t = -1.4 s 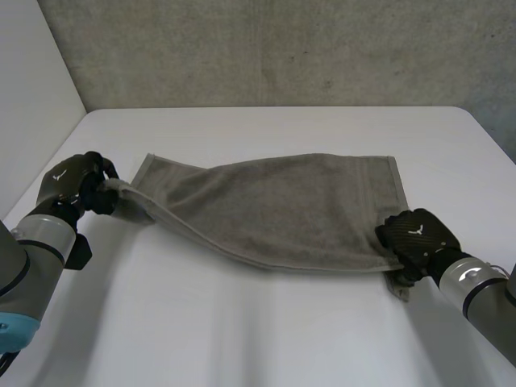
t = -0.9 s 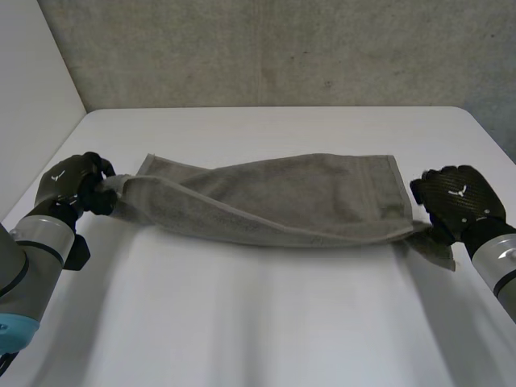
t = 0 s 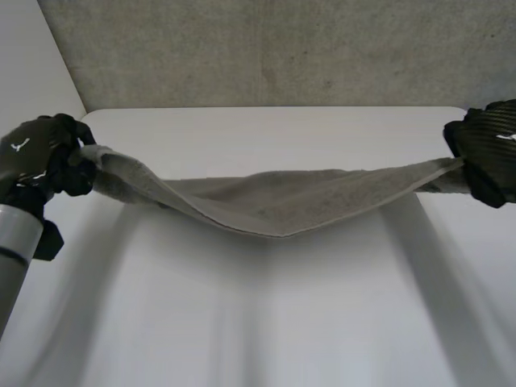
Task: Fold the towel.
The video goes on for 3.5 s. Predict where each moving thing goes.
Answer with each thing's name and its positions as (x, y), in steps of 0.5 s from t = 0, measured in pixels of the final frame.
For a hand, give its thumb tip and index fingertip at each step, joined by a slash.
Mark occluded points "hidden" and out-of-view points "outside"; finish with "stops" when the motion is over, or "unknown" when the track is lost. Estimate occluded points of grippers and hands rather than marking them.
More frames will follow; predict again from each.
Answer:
gray towel: (272, 195) (289, 228) (283, 222) (283, 218) (290, 220) (292, 223) (285, 227) (286, 227)
left hand: (90, 171)/(92, 145) (117, 222)/(121, 197) (138, 205)/(140, 183) (146, 202)/(144, 166) (147, 218)/(139, 157) (156, 221)/(146, 142) (174, 203)/(167, 117) (214, 228)/(221, 142)
right hand: (471, 169)/(455, 153) (457, 220)/(434, 202) (408, 190)/(391, 172) (406, 184)/(392, 166) (439, 207)/(427, 188) (406, 226)/(392, 206) (271, 238)/(254, 217) (346, 254)/(328, 231)

